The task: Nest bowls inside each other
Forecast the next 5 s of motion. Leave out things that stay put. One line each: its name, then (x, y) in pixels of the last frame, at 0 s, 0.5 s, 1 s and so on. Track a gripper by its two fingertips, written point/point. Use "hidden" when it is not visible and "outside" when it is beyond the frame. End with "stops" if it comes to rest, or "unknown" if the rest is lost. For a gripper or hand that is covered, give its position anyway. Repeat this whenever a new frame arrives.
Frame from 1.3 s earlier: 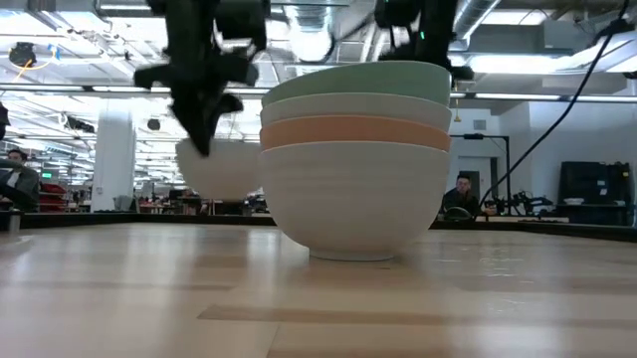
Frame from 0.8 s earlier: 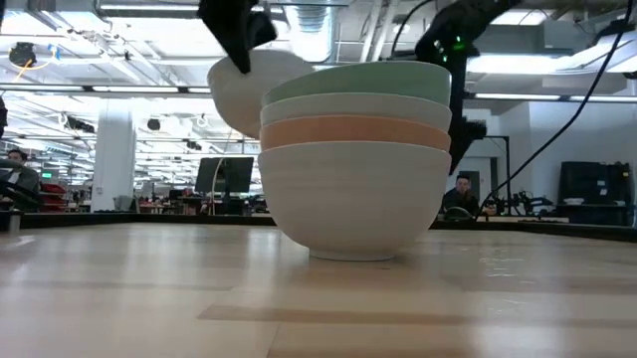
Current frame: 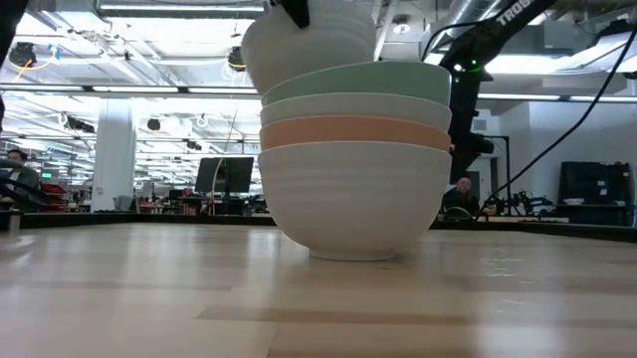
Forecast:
white bowl: (309, 51) (324, 34) (343, 39) (342, 61) (341, 83) stops
green bowl: (355, 123) (355, 123) (355, 123) (349, 121) (342, 119) stops
white bowl: (355, 151) (355, 151) (355, 151) (349, 152) (342, 152) stops
orange bowl: (355, 173) (355, 173) (355, 173) (349, 173) (342, 174) stops
white bowl: (354, 199) (354, 199) (354, 199) (348, 199) (341, 199) stops
robot's left gripper: (300, 25)/(300, 25) outside outside (327, 36)/(326, 32) (336, 33)/(338, 5) outside outside outside outside outside (169, 5)/(169, 5)
robot's right gripper: (438, 186)/(456, 189) (442, 187)/(459, 190) (447, 188)/(464, 191) (449, 188)/(466, 191) (448, 188)/(464, 190) (432, 95)/(437, 111) outside outside outside outside outside/(512, 7)

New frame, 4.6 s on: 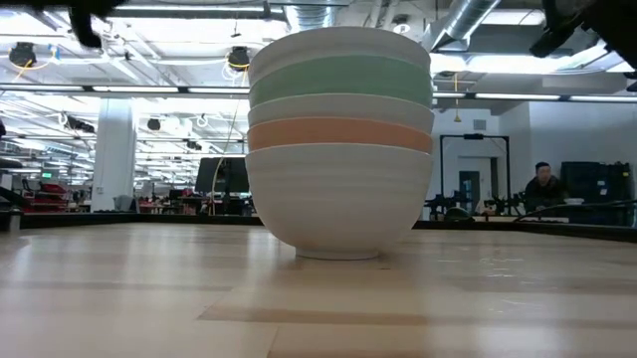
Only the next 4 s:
robot's left gripper: outside (169, 16)/(169, 16) (172, 34)/(172, 34) (170, 41)/(170, 41) (176, 113)/(176, 113) (175, 120)/(175, 120) stops
robot's right gripper: outside outside outside outside/(541, 4) (590, 73)/(541, 114) stops

